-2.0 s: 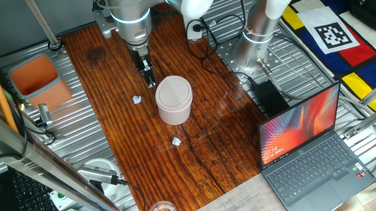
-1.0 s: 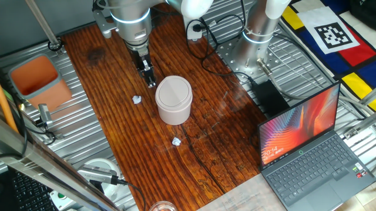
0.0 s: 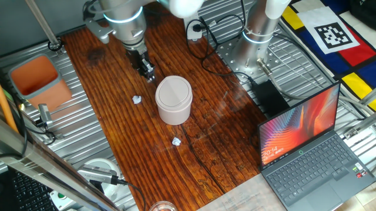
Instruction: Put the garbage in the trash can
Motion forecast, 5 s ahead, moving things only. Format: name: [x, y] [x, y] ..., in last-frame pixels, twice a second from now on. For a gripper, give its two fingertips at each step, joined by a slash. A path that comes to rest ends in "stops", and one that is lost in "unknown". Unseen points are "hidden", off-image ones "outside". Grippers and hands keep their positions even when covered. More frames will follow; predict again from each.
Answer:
gripper: [149, 81]/[142, 74] [146, 77]/[146, 77] [144, 73]/[144, 73] [139, 72]/[139, 72] [138, 89]/[138, 89] [136, 94]/[136, 94] [136, 94]/[136, 94] [135, 94]/[135, 94] [137, 96]/[132, 93] [140, 100]/[128, 94] [142, 100]/[130, 95]

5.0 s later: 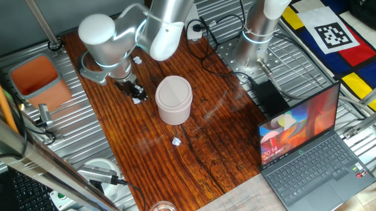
crumpled white paper ball: [137, 100] [137, 100] [137, 100] [135, 98] [138, 96] [139, 93] [140, 93] [140, 93] [142, 93] [148, 93] [155, 94]
gripper: [142, 100]/[130, 95] [143, 102]/[132, 97] [142, 101]/[134, 98] [138, 98]/[135, 97] [140, 95]/[137, 93] [143, 92]/[140, 90] [143, 91]/[140, 90] [142, 92]/[139, 91] [144, 91]/[141, 90] [150, 91]/[147, 90] [158, 93]/[155, 91]

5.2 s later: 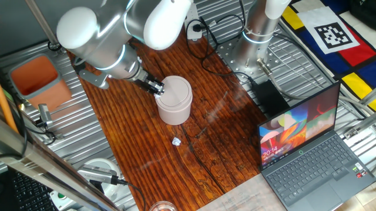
crumpled white paper ball: [158, 94] [163, 95] [164, 98] [165, 100] hidden hidden hidden hidden hidden hidden hidden
round pink swing lid: [174, 91] [173, 91] [171, 90] [169, 89] [168, 87] stops
gripper: [161, 93]/[158, 91] [165, 93]/[162, 92] [166, 96]/[163, 95] [167, 98]/[162, 95] [169, 98]/[159, 93] [168, 93]/[160, 89] [155, 97]/[154, 96] [156, 110]/[156, 110] [161, 128]/[161, 128] stops

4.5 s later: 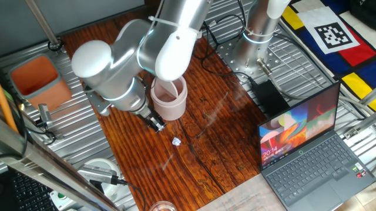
crumpled white paper ball: [176, 142] [176, 142] [176, 142] [176, 142] [176, 142] [176, 142] [176, 141] [175, 136] [171, 125] [165, 109] [163, 100]
gripper: [162, 127]/[162, 127] [161, 128]/[161, 128] [161, 127]/[161, 127] [173, 138]/[168, 136] [181, 143]/[169, 137] [182, 145]/[169, 138] [181, 145]/[171, 139] [179, 141]/[175, 139] [173, 125]/[168, 123] [168, 111]/[163, 110] [167, 99]/[162, 98]

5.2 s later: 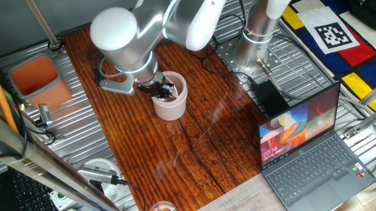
gripper: [165, 97]/[160, 96] [166, 94]/[161, 94] [165, 96]/[159, 95] [169, 97]/[155, 95] [163, 99]/[155, 98] [161, 110]/[161, 110] [162, 111]/[162, 111] [162, 111]/[162, 111] [161, 111]/[161, 111] [154, 97]/[154, 97] [148, 87]/[148, 87]

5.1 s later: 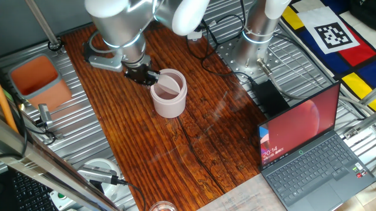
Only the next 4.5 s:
gripper: [148, 88]/[148, 88] [147, 90]/[147, 90] [146, 90]/[146, 90] [146, 90]/[146, 90] [143, 84]/[143, 84] [132, 64]/[132, 64] [136, 57]/[133, 56] [140, 57]/[131, 56] [143, 59]/[135, 58] [144, 60]/[136, 59]

